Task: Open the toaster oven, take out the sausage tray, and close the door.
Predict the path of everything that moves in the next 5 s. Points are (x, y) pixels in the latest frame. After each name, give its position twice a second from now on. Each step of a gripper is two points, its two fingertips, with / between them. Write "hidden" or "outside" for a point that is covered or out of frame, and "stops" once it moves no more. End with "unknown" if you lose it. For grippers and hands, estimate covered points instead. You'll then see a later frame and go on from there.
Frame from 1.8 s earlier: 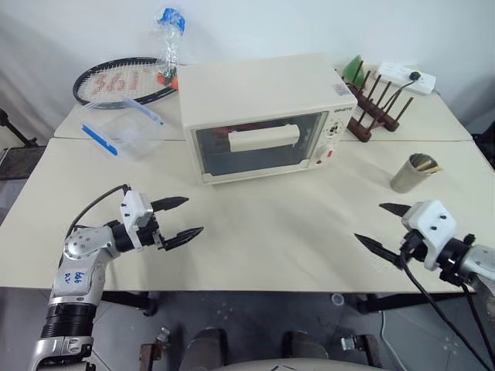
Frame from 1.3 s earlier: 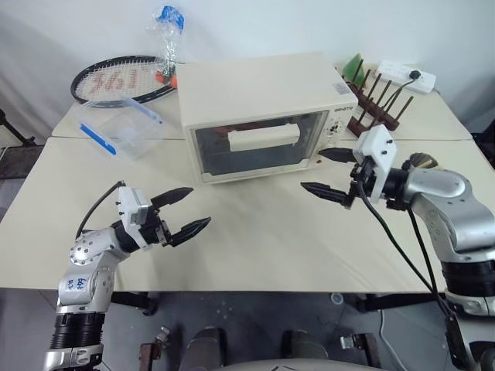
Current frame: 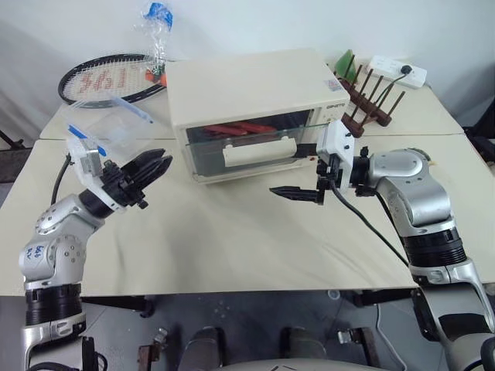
glass toaster oven door with cream handle: (254, 153) (255, 161) (257, 174) (259, 186) (263, 194) (268, 202) (263, 205) (258, 206) stops
red sausage: (253, 127) (253, 127) (254, 127) (260, 127) (261, 127) (263, 128) (255, 127) (249, 127) (249, 127) (251, 128) (256, 137)
left gripper: (165, 150)/(172, 157) (187, 147)/(187, 151) (211, 155)/(209, 160) (218, 166)/(217, 171) (229, 189)/(229, 192) (236, 205)/(235, 208) (216, 193)/(216, 196) (187, 178)/(196, 187) (166, 170)/(188, 187) stops
right gripper: (282, 151)/(269, 189) (283, 162)/(269, 200) (288, 181)/(273, 220) (297, 201)/(289, 239) (313, 220)/(308, 255) (302, 169)/(286, 207) (268, 143)/(259, 167) (247, 130)/(245, 143) (245, 130)/(244, 141) (243, 140)/(243, 143) (247, 149)/(246, 152)

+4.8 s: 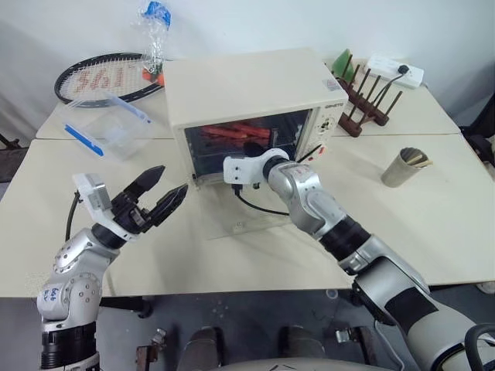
ridged metal baking tray: (241, 134) (244, 146) (251, 160) (258, 170) (260, 177) (261, 185) (261, 185) (264, 185) (266, 198) (259, 203) (212, 214)
short red sausage: hidden hidden (254, 142) (258, 149) (259, 155) (259, 161) (259, 159) (263, 159) (267, 173) (260, 180) (216, 188)
red sausage: (254, 131) (260, 147) (268, 161) (274, 168) (278, 174) (279, 183) (281, 182) (282, 186) (282, 202) (274, 212) (232, 216)
long split red sausage: (224, 132) (229, 148) (235, 163) (241, 174) (244, 181) (244, 189) (244, 188) (244, 192) (247, 205) (238, 217) (196, 228)
left gripper: (165, 165)/(188, 183) (166, 168)/(186, 188) (167, 170)/(186, 191) (175, 182)/(191, 197) (194, 196)/(203, 203) (216, 198)/(215, 202) (223, 196)/(221, 199) (222, 203)/(220, 206) (226, 214)/(224, 217) (219, 219)/(217, 222) (176, 231)/(175, 234)
right gripper: (244, 142)/(244, 145) (251, 160)/(250, 163) (258, 175)/(257, 178) (267, 183)/(266, 187) (271, 190)/(270, 193) (272, 200)/(271, 203) (273, 199)/(272, 202) (271, 205)/(270, 208) (272, 200)/(275, 229) (278, 207)/(279, 249) (325, 189)/(317, 229)

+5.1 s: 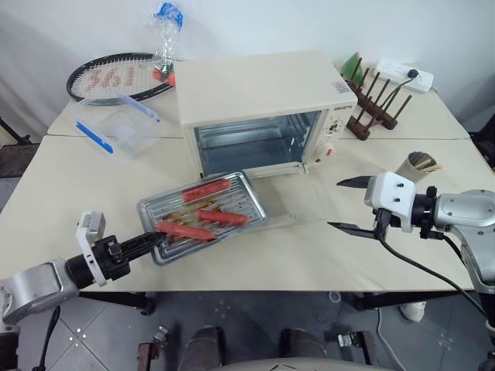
glass toaster oven door with cream handle: (266, 204) (266, 204) (266, 204) (263, 187) (259, 166) (255, 145) (255, 145) (271, 145) (270, 144) (265, 144) (260, 143)
ridged metal baking tray: (201, 216) (152, 240) (100, 231) (116, 235) (139, 241) (162, 247) (231, 231) (265, 225) (267, 227) (267, 229) (267, 231)
short red sausage: (206, 189) (155, 209) (98, 202) (114, 205) (137, 212) (160, 219) (234, 205) (271, 204) (274, 207) (274, 209) (273, 211)
red sausage: (222, 217) (179, 234) (135, 227) (149, 230) (169, 237) (189, 244) (251, 237) (282, 214) (286, 219) (286, 223) (286, 226)
long split red sausage: (186, 230) (142, 257) (102, 252) (116, 253) (136, 258) (155, 262) (216, 245) (250, 231) (254, 233) stops
left gripper: (166, 233)/(165, 237) (120, 265)/(119, 269) (76, 267)/(77, 271) (91, 267)/(91, 270) (111, 270)/(111, 273) (131, 273)/(130, 276) (191, 246)/(189, 249) (224, 230)/(223, 232) (215, 218)/(217, 225) (201, 206)/(205, 218) (186, 194)/(193, 211)
right gripper: (336, 184)/(326, 223) (343, 189)/(334, 223) (330, 206)/(328, 215) (320, 184)/(320, 186) (314, 153)/(314, 156) (309, 122)/(309, 125) (329, 192)/(329, 195) (334, 197)/(334, 199) (341, 201)/(340, 213) (349, 207)/(348, 228) (357, 213)/(355, 243)

